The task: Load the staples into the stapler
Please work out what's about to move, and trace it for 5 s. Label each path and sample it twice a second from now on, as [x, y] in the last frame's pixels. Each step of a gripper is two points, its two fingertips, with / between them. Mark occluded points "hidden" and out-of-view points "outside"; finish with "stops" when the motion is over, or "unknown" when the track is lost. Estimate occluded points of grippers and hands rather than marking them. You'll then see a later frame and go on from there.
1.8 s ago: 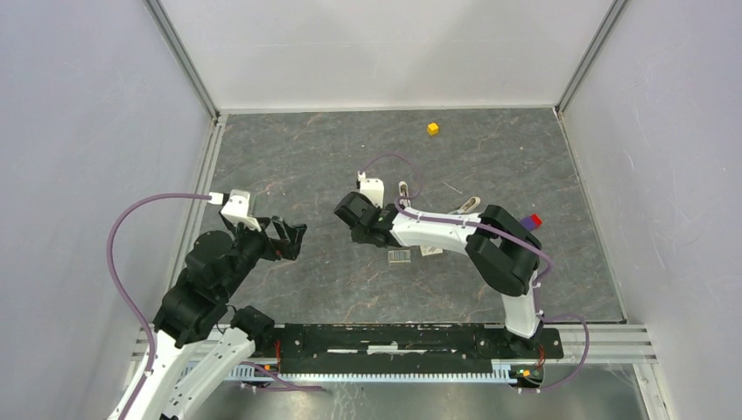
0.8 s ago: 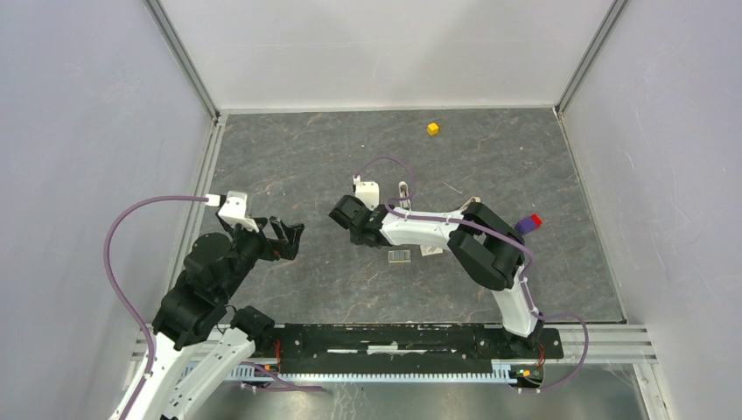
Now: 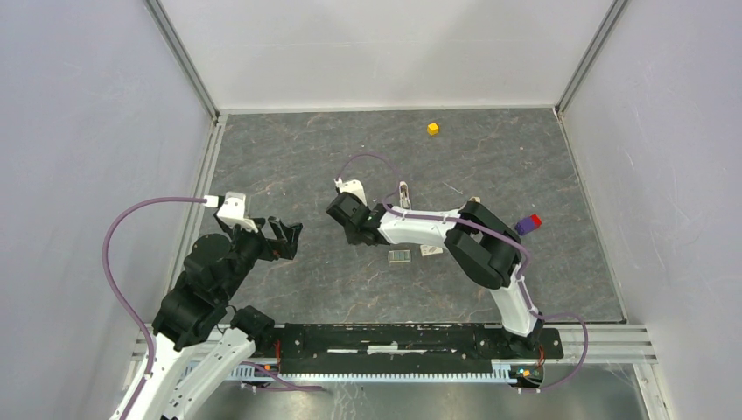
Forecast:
robot's right gripper: [354, 235]/[359, 233] [355, 238]/[361, 235] [357, 237]/[360, 235] [371, 222]/[374, 221] [397, 209]/[400, 208] [404, 206]/[407, 205] stops

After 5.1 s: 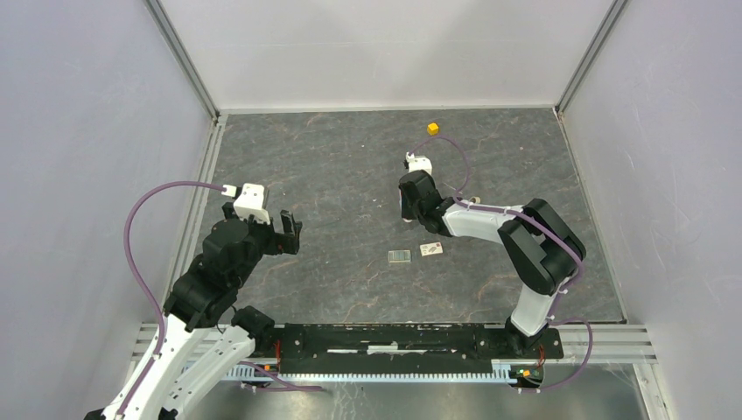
robot's right gripper: [406, 205]/[409, 204] [406, 203]/[409, 203] [406, 204]/[409, 203] [406, 204]/[409, 203] [406, 204]/[409, 204] [405, 204]/[410, 204] [406, 203]/[411, 202] [406, 191]/[415, 190] [407, 197]/[415, 196] [407, 200]/[415, 199] [408, 204]/[416, 203]

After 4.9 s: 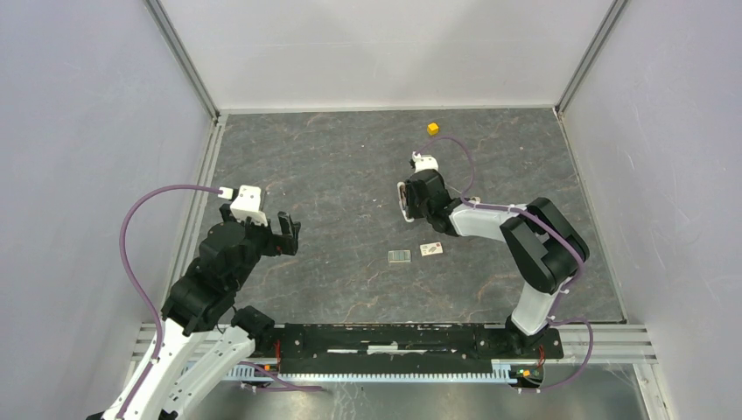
white stapler: [405, 201] [405, 204] [405, 204] [402, 204] [391, 208] [374, 223] [367, 233] [367, 238] stops
robot's left gripper: [262, 217]/[298, 222] [271, 217]/[306, 221] [290, 218]/[320, 217] [293, 221]/[320, 216] [308, 229]/[329, 222] [325, 224]/[339, 216] [339, 226]/[343, 223] [355, 228]/[358, 226] [354, 233]/[359, 230] stops
robot's right gripper: [408, 204]/[416, 203] [404, 206]/[415, 204] [401, 207]/[412, 205] [399, 212]/[410, 210] [396, 212]/[399, 210] [375, 232]/[377, 229] [369, 239]/[371, 236] [366, 242]/[367, 239] [364, 241]/[370, 232] [367, 234]/[372, 227] [371, 238]/[374, 234]

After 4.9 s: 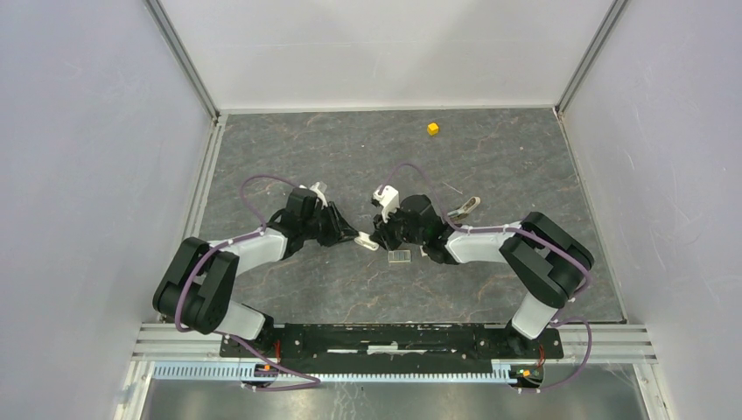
white stapler: [366, 241] [366, 241] [366, 241] [365, 240] hidden [344, 196] stops
beige stapler: [461, 210] [461, 210] [461, 210] [461, 210] hidden hidden hidden hidden [461, 210] hidden [434, 201]
robot's left gripper: [353, 236]/[358, 234] [354, 245]/[357, 243] [318, 194]/[337, 190] [274, 207]/[306, 206] [269, 208]/[302, 208] stops
robot's right gripper: [370, 238]/[373, 234] [373, 239]/[376, 236] [364, 232]/[374, 218] [362, 248]/[369, 236] [344, 212]/[348, 205] [353, 191]/[364, 180] [443, 192]/[470, 192] [456, 199]/[482, 207] [458, 196]/[472, 198] [436, 193]/[442, 192] [424, 199]/[431, 197]

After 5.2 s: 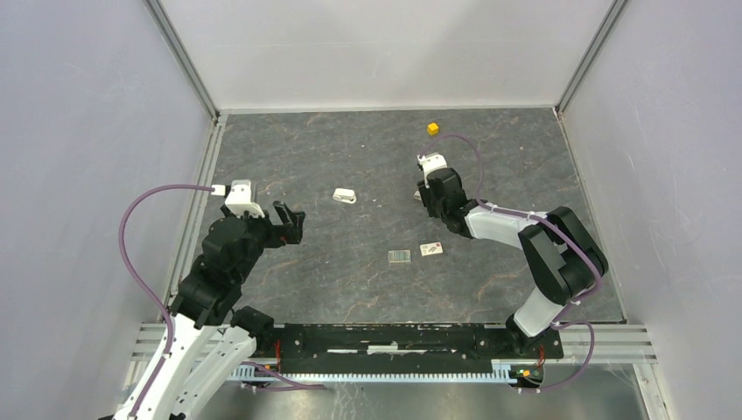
beige stapler: [434, 201] [437, 199] [444, 197] stops
robot's right gripper: [429, 202]/[439, 198] [435, 198]/[438, 197] [443, 197]/[446, 196] [453, 212]/[456, 211] [447, 215]/[456, 212] [412, 241]/[421, 238] [394, 246]/[403, 243] [398, 250]/[405, 248] [400, 252]/[407, 250] [407, 250]/[413, 249] [400, 250]/[406, 248]

